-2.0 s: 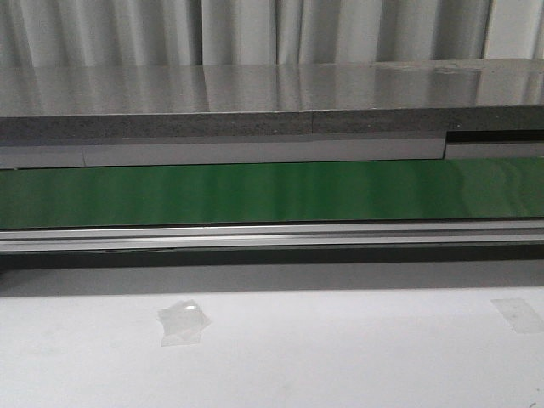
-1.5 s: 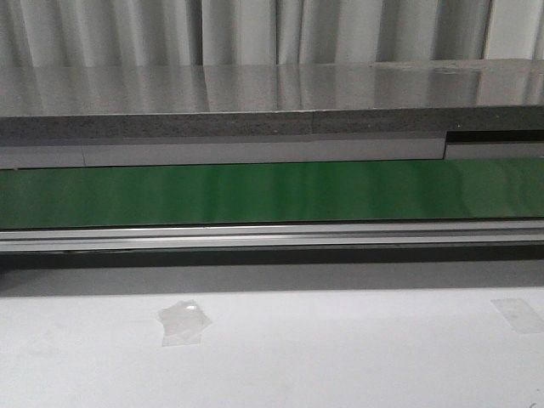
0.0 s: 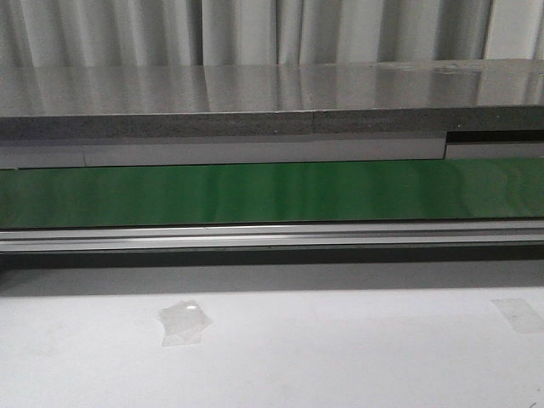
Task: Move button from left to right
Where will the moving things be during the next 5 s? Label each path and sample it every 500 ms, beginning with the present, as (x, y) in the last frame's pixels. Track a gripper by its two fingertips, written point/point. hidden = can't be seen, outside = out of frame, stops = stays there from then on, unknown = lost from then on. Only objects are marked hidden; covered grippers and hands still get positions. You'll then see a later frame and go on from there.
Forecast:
black push button with yellow cap: hidden hidden hidden hidden hidden hidden (59, 183) (97, 182) (133, 181) (168, 181) (201, 179)

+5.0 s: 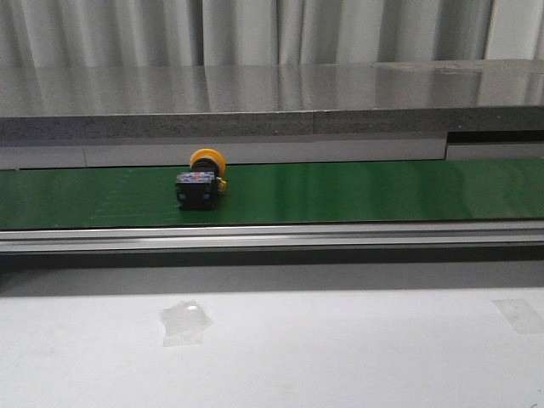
black push button with yellow cap: (201, 179) (234, 179) (268, 178) (303, 177) (339, 176) (373, 175) (407, 175) (442, 175) (462, 169) (469, 163) hidden
robot's right gripper: outside outside outside outside outside (455, 92)/(512, 94) (415, 140)/(466, 139) (414, 160)/(463, 158) (430, 193)/(465, 190) (482, 122)/(519, 116) outside

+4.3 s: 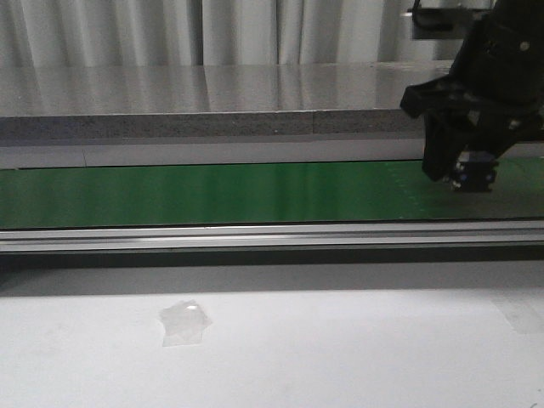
robot's right gripper: (442, 175)/(478, 171) outside outside outside outside outside outside (523, 12)/outside outside outside outside

